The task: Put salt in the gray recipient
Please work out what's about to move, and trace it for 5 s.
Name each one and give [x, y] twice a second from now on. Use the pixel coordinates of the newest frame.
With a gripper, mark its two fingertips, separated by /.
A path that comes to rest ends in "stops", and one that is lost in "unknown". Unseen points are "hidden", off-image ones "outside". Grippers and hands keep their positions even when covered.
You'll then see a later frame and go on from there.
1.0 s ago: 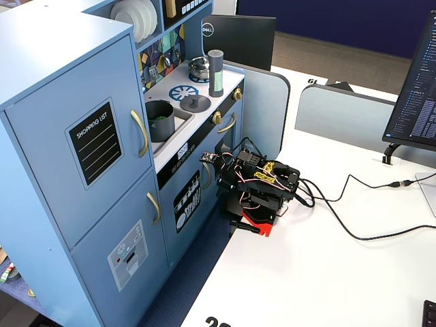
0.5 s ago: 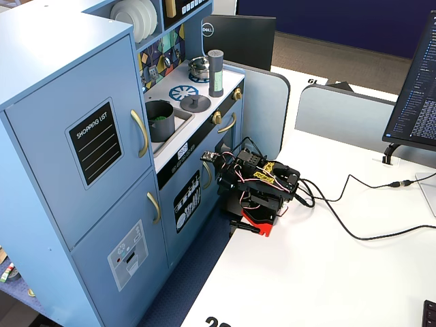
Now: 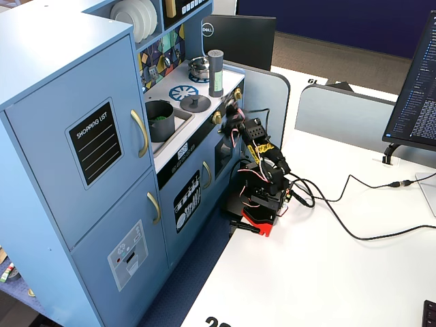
gray cylindrical salt shaker: [216, 74] [216, 74] [215, 73] [214, 72] [207, 72] [177, 77] [153, 82] [150, 89] [148, 85] [147, 87] [148, 82]
black robot gripper: [218, 132]/[222, 132] [209, 84]/[223, 86] [207, 79]/[222, 80] [204, 74]/[220, 75] [197, 70]/[211, 72] [172, 68]/[177, 81] [151, 69]/[149, 90] [151, 80]/[146, 98] [149, 76]/[143, 95] [148, 77]/[143, 96] [142, 69]/[147, 90]

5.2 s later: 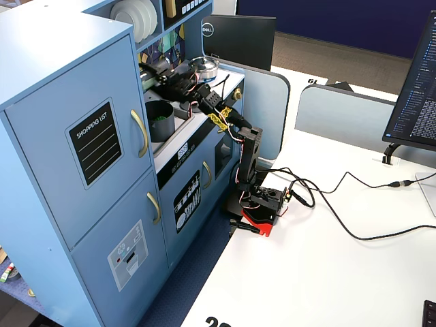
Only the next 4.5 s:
gray cylindrical salt shaker: [148, 80] [187, 67] [212, 64] [214, 68] [217, 72] stops
black robot gripper: [140, 65]/[150, 87] [178, 62]/[191, 70] [202, 63]/[218, 62] [204, 67]/[220, 67] [206, 70]/[222, 71] [201, 78]/[224, 75] [217, 97]/[224, 95] [214, 183]/[217, 183] [217, 195]/[220, 196] [217, 195]/[220, 196]

